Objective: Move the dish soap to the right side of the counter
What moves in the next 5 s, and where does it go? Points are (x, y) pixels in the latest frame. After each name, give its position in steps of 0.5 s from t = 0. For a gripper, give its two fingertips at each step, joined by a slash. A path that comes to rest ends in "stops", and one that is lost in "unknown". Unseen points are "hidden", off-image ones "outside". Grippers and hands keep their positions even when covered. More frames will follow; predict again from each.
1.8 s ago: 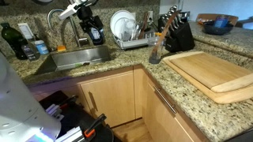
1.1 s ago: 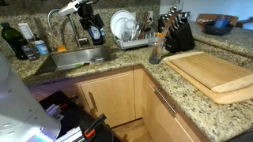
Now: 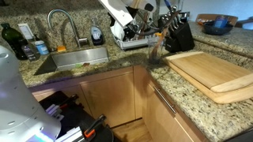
gripper: (125, 40)/(113, 27) (115, 57)/(109, 43) (98, 53)/(94, 39) (81, 43)/(82, 30) (89, 34)/(95, 23) (83, 44)/(92, 38) (84, 36)/(95, 31) (82, 16)/(93, 16) (83, 19)/(94, 19) (78, 27)/(88, 28) (84, 29)/(93, 27)

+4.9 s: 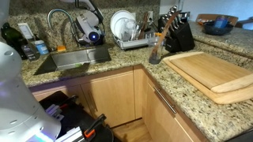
gripper: (84, 29)/(93, 27) (86, 28)/(95, 26) (86, 26)/(96, 25) (85, 23)/(95, 22) (87, 22)/(96, 20) (87, 21)/(96, 19) (88, 21)/(97, 20) (88, 22)/(97, 21) (88, 21)/(97, 21) (89, 20)/(95, 20) (90, 18)/(93, 18)

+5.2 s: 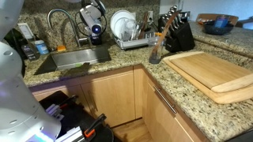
dish soap bottle: (95, 34) (97, 33) (94, 40) (95, 38) (101, 39) (112, 39) (126, 39) (140, 39) (145, 40) stops
gripper: (90, 18)/(93, 18) (95, 18)/(99, 18) (93, 22)/(97, 23) (92, 18)/(96, 19) (96, 13)/(102, 13) (102, 21)/(107, 21) (122, 19)/(126, 20) (139, 17)/(143, 17) (142, 18)/(146, 18) (140, 20)/(145, 19) (138, 20)/(144, 20)

